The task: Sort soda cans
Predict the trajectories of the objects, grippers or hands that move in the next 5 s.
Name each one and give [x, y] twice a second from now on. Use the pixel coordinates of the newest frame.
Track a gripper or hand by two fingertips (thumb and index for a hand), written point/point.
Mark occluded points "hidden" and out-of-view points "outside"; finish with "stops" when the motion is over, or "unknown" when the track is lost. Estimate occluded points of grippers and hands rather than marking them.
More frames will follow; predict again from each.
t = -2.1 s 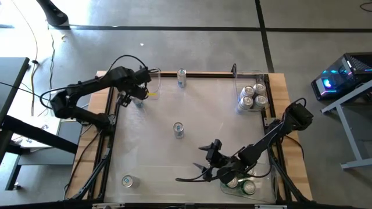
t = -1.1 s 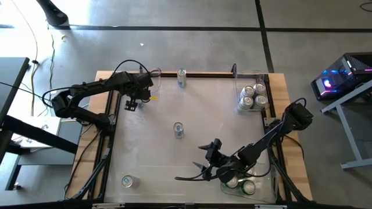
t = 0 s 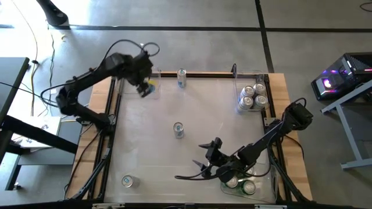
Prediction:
slim silver and blue can: [149, 86] [153, 77] [154, 80] [154, 79] [147, 77] [132, 84] [131, 91] [131, 91] [133, 88] [135, 84] [135, 82]
human hand: outside outside outside outside outside outside [107, 208]/[100, 199] [112, 207]/[108, 195] [115, 203]/[113, 188] [114, 200]/[113, 185] [114, 200]/[113, 185]
robot's left gripper: [139, 80]/[144, 87] [146, 73]/[152, 78] [149, 72]/[156, 78] [150, 72]/[157, 77] [144, 65]/[151, 70] [137, 64]/[143, 70] [128, 81]/[128, 90] [136, 82]/[136, 90] [140, 78]/[140, 86] [140, 75]/[139, 84] [142, 75]/[142, 84]

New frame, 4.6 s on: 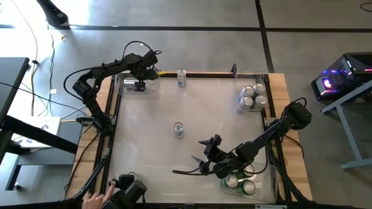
slim silver and blue can: [135, 83] [135, 82] [135, 81] [135, 81] [135, 81] [135, 81] [135, 81] [136, 83] [139, 85] [139, 89] [139, 89]
human hand: [113, 200]/[113, 185] [114, 200]/[113, 185] [115, 200]/[114, 186] [115, 201]/[115, 187] [113, 198]/[111, 184] [113, 201]/[110, 188] outside outside [117, 207]/[113, 198] [117, 205]/[115, 192] [120, 204]/[119, 190]
robot's left gripper: [141, 74]/[140, 83] [142, 76]/[142, 85] [143, 76]/[143, 85] [143, 78]/[143, 87] [141, 72]/[143, 80] [140, 75]/[142, 80] [144, 81]/[145, 84] [140, 79]/[141, 80] [145, 84]/[146, 85] [143, 82]/[144, 89] [146, 84]/[146, 93]

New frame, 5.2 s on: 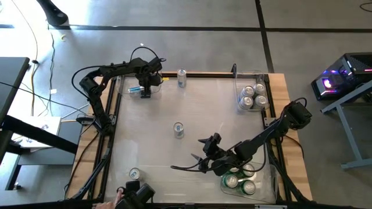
slim silver and blue can: [139, 89] [139, 89] [143, 82] [148, 74] [155, 71] [163, 80] [172, 90] [182, 93] [181, 93] [191, 91] [207, 89]
robot's left gripper: [146, 86]/[146, 94] [145, 86]/[146, 92] [143, 80]/[143, 86] [144, 67]/[147, 74] [156, 61]/[157, 68] [156, 69]/[153, 80] [172, 81]/[169, 93] [179, 84]/[176, 96] [179, 84]/[175, 98] [162, 67]/[165, 83] [177, 81]/[178, 95]
robot's right gripper: [191, 153]/[198, 140] [191, 153]/[198, 140] [191, 153]/[198, 140] [192, 151]/[199, 137] [190, 144]/[197, 129] [179, 119]/[184, 101] [183, 107]/[181, 90] [186, 111]/[182, 94] [185, 109]/[183, 98] [195, 96]/[198, 88] [208, 99]/[213, 93]

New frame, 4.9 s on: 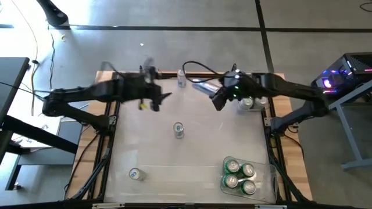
slim silver and blue can: [207, 88] [205, 90] [204, 93] [202, 95] [199, 98] [189, 99] [173, 99] [165, 107] [156, 115] [160, 111] [164, 109]
robot's left gripper: [170, 78]/[171, 93] [197, 91]/[198, 103] [197, 89]/[200, 99] [198, 90]/[200, 99] [196, 95]/[199, 103] [191, 95]/[195, 102] [172, 99]/[175, 107] [158, 110]/[161, 117] [156, 113]/[160, 120] [161, 111]/[165, 118] [167, 109]/[171, 115]
robot's right gripper: [210, 97]/[216, 91] [201, 103]/[206, 97] [201, 103]/[206, 97] [200, 102]/[206, 96] [203, 97]/[209, 89] [210, 107]/[216, 97] [203, 127]/[207, 118] [204, 131]/[207, 121] [204, 130]/[207, 120] [204, 130]/[207, 120] [204, 133]/[207, 123]

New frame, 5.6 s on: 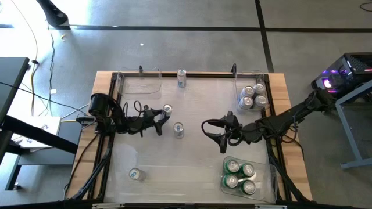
robot's left gripper: [165, 111]/[169, 117] [163, 114]/[167, 122] [159, 119]/[163, 127] [159, 118]/[163, 126] [154, 112]/[160, 120] [150, 97]/[162, 106] [171, 116]/[177, 130] [161, 111]/[167, 122] [157, 110]/[166, 120] [158, 109]/[167, 119] [160, 111]/[165, 118]

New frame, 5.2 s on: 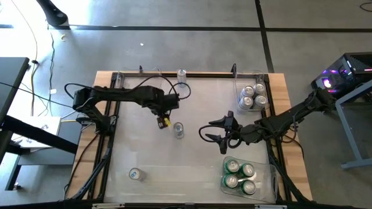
slim silver and blue can: [164, 116] [158, 96] [152, 75] [155, 79] [156, 82] [156, 82] [155, 80] stops
human hand: outside outside [119, 208]/[115, 201] [123, 202]/[125, 190] [126, 195]/[128, 180] [125, 191]/[126, 175] [119, 195]/[118, 179] outside outside outside outside
robot's left gripper: [162, 109]/[165, 117] [166, 76]/[164, 85] [148, 66]/[149, 75] [153, 71]/[152, 79] [156, 74]/[155, 82] [155, 73]/[153, 82] [148, 64]/[147, 75] [148, 73]/[148, 84] [177, 119]/[172, 129] [182, 121]/[177, 134] [181, 122]/[176, 136]

